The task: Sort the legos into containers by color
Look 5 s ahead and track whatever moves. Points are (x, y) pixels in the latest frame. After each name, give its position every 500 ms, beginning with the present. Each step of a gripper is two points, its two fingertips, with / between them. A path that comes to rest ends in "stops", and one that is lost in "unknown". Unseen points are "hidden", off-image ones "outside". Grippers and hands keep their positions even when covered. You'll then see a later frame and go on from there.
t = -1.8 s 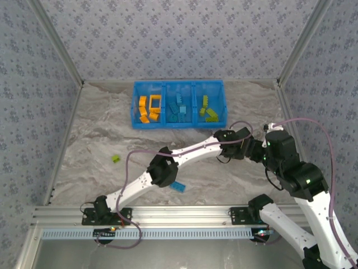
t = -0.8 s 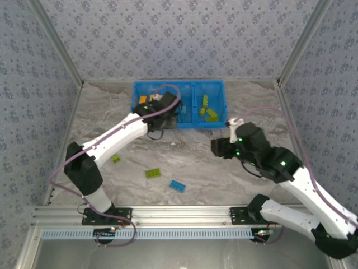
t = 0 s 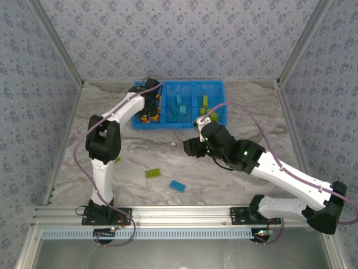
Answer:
robot's left gripper: (143, 115)/(149, 114) (141, 116)/(151, 115) (140, 107)/(150, 105) (111, 111)/(123, 105) (85, 134)/(96, 128) (86, 136)/(98, 129) (87, 136)/(99, 130) (87, 143)/(98, 137) (139, 142)/(149, 139) (158, 136)/(168, 135) (158, 136)/(168, 134)
robot's right gripper: (185, 143)/(197, 139) (185, 145)/(197, 141) (185, 146)/(196, 141) (159, 155)/(170, 145) (118, 168)/(130, 157) (110, 166)/(122, 157) (113, 163)/(119, 158) (128, 152)/(133, 148) (190, 106)/(197, 105) (204, 102)/(211, 103) (206, 102)/(215, 103)

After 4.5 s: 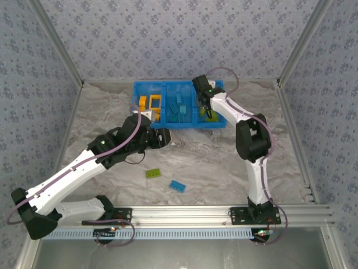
blue lego brick: (177, 186) (177, 186) (177, 186) (177, 186) (177, 186) hidden hidden hidden hidden hidden (182, 99)
robot's left gripper: (158, 136)/(168, 135) (158, 136)/(168, 134) (158, 151)/(169, 149) (163, 187)/(175, 177) (173, 194)/(181, 183) (175, 178)/(178, 174) (172, 114)/(177, 111) (180, 98)/(185, 97) (182, 100)/(186, 99) (179, 103)/(188, 100) (169, 85)/(179, 81)
robot's right gripper: (204, 102)/(211, 103) (206, 102)/(215, 103) (205, 85)/(216, 87) (189, 153)/(199, 144) (197, 178)/(206, 166) (199, 174)/(208, 163) (193, 139)/(206, 132) (193, 129)/(206, 124) (198, 127)/(211, 124) (197, 115)/(211, 114) (186, 125)/(200, 120)

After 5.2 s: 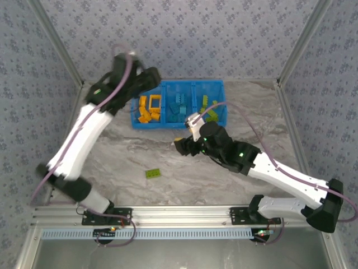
long green lego brick: (153, 173) (153, 173) (153, 173) (153, 171) (185, 135) hidden hidden hidden hidden (200, 104) (200, 104)
robot's left gripper: (143, 81)/(156, 75) (122, 143)/(134, 142) (112, 163)/(123, 163) (113, 162)/(124, 161) (127, 148)/(136, 147) (154, 123)/(166, 123) (183, 105)/(198, 108) (190, 104)/(206, 108) (173, 108)/(197, 113) (101, 126)/(125, 121) (92, 141)/(113, 138)
robot's right gripper: (176, 140)/(190, 131) (158, 175)/(164, 161) (153, 181)/(157, 166) (153, 177)/(155, 169) (180, 141)/(185, 137) (203, 108)/(209, 108) (199, 102)/(205, 102) (198, 102)/(206, 102) (206, 101)/(218, 102) (244, 123)/(267, 128) (247, 135)/(268, 139)

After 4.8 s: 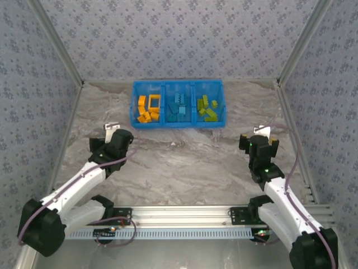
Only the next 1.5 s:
robot's left gripper: (96, 139)/(117, 137) (96, 137)/(115, 134) (93, 131)/(112, 127) (95, 134)/(114, 130)
robot's right gripper: (247, 136)/(269, 139) (242, 133)/(262, 136) (240, 130)/(260, 132) (241, 129)/(260, 131)

